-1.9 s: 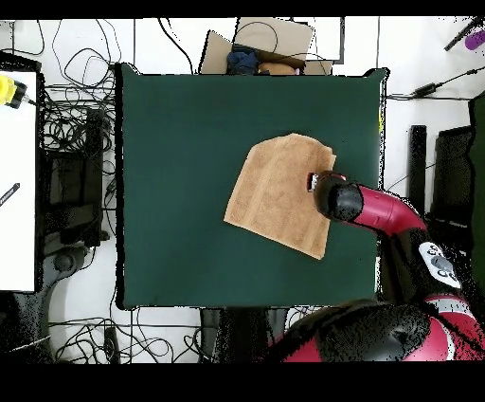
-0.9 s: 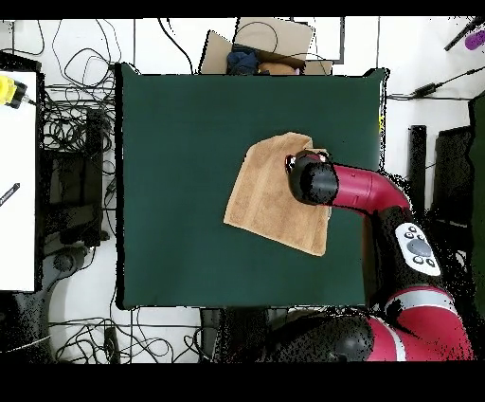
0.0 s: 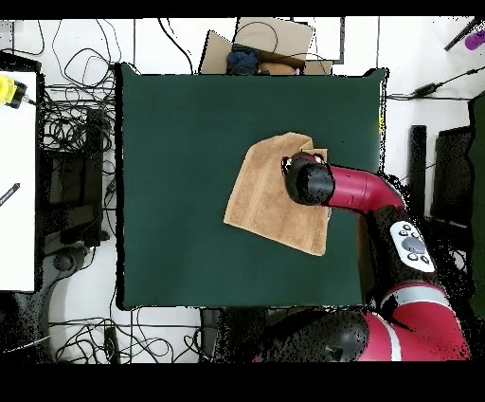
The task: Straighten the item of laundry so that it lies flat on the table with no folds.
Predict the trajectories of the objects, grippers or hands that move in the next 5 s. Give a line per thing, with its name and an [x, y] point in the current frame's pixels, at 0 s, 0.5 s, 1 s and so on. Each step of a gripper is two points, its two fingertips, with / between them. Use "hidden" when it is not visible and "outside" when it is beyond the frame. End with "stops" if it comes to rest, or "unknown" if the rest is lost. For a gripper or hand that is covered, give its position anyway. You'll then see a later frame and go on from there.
gripper: [294, 160]/[308, 158] [306, 156]/[320, 155] [314, 152]/[327, 153] [314, 152]/[327, 152] [314, 151]/[328, 151] [315, 151]/[328, 151] [315, 150]/[328, 151] [313, 152]/[327, 152] stops

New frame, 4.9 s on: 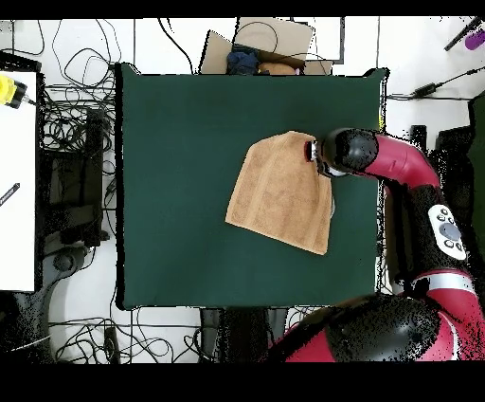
gripper: [310, 152]/[324, 151] [317, 153]/[332, 152] [329, 142]/[345, 141] [345, 129]/[361, 129] [331, 148]/[344, 149] [320, 158]/[333, 159] [319, 156]/[332, 157] [316, 157]/[330, 157] [312, 158]/[326, 157] [308, 158]/[322, 157] [306, 167]/[320, 165]

